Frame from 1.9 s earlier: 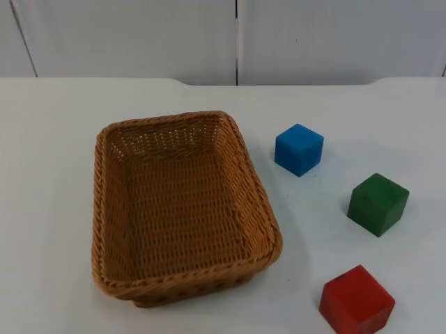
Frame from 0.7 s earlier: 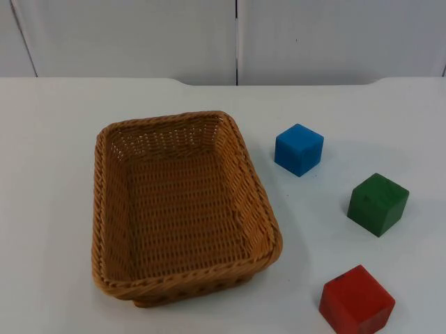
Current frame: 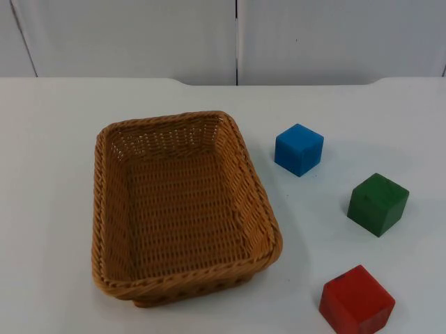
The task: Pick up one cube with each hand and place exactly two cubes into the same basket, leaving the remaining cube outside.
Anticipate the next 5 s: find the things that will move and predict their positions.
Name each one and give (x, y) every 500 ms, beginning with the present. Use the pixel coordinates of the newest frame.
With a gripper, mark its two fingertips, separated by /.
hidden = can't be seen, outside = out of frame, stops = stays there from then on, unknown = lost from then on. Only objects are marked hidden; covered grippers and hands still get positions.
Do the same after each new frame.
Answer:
robot's left gripper: outside outside outside outside outside outside outside outside outside outside/(203, 0) (216, 31)/(263, 39)

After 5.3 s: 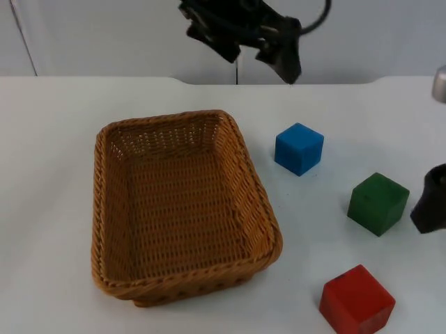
blue cube: (299, 150) (299, 150) (299, 150) (299, 150) (299, 150) (299, 150) (301, 139) (309, 83) (310, 30) (296, 12) (279, 25)
green cube: (378, 204) (378, 204) (378, 204) (378, 204) (378, 204) (378, 204) (381, 197) (396, 161) (415, 118) (432, 92) (439, 104)
robot's left gripper: (242, 58)/(288, 72) (274, 88)/(317, 109) (272, 113)/(312, 136) (282, 127)/(320, 150) (279, 141)/(317, 165) (279, 143)/(317, 167) (279, 143)/(317, 167) (294, 122)/(316, 134) (306, 27)/(333, 36) (290, 22)/(319, 28) (269, 33)/(297, 41)
robot's right gripper: (432, 216)/outside (393, 225)/(445, 200) (370, 212)/(417, 186) (358, 204)/(404, 178) (355, 200)/(400, 172) (359, 206)/(401, 180) (369, 213)/(398, 195) (375, 202)/(399, 187) (406, 128)/(435, 112) (430, 103)/outside (432, 110)/outside

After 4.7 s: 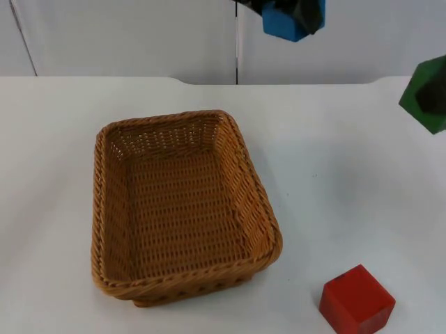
blue cube: (293, 12) (269, 33) (225, 51) (179, 118) (166, 142) (154, 166) (153, 184) (160, 200) (160, 221) (161, 230) (161, 230)
green cube: (436, 94) (441, 110) (442, 111) (436, 111) (353, 108) (270, 104) (214, 114) (177, 133) (177, 146) (177, 152) (180, 167)
robot's left gripper: (288, 18)/(317, 24) (263, 41)/(291, 49) (221, 54)/(250, 66) (172, 114)/(202, 131) (140, 176)/(171, 194) (137, 182)/(169, 199) (146, 183)/(178, 199) (150, 201)/(182, 218) (150, 225)/(180, 244) (151, 234)/(179, 254) (151, 233)/(180, 254)
robot's right gripper: (429, 102)/outside (434, 116)/outside (435, 118)/outside (430, 117)/outside (375, 109)/(406, 98) (245, 109)/(273, 97) (200, 105)/(228, 96) (165, 132)/(192, 122) (163, 150)/(189, 140) (162, 150)/(188, 140) (166, 156)/(192, 145)

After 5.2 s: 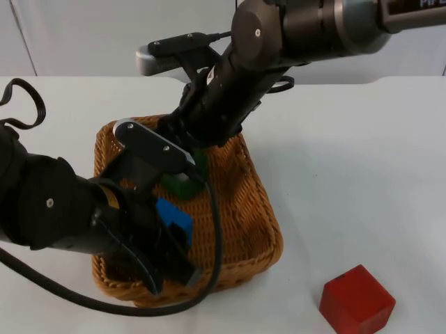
blue cube: (161, 230) (160, 240) (160, 244) stops
green cube: (182, 173) (180, 186) stops
robot's left gripper: (151, 233)/(180, 254) (145, 226)/(188, 256) (142, 134)/(202, 168) outside outside/(118, 12) outside/(78, 76) outside outside outside outside outside
robot's right gripper: (166, 156)/(192, 145) (160, 141)/(192, 128) outside outside outside outside outside outside outside outside outside

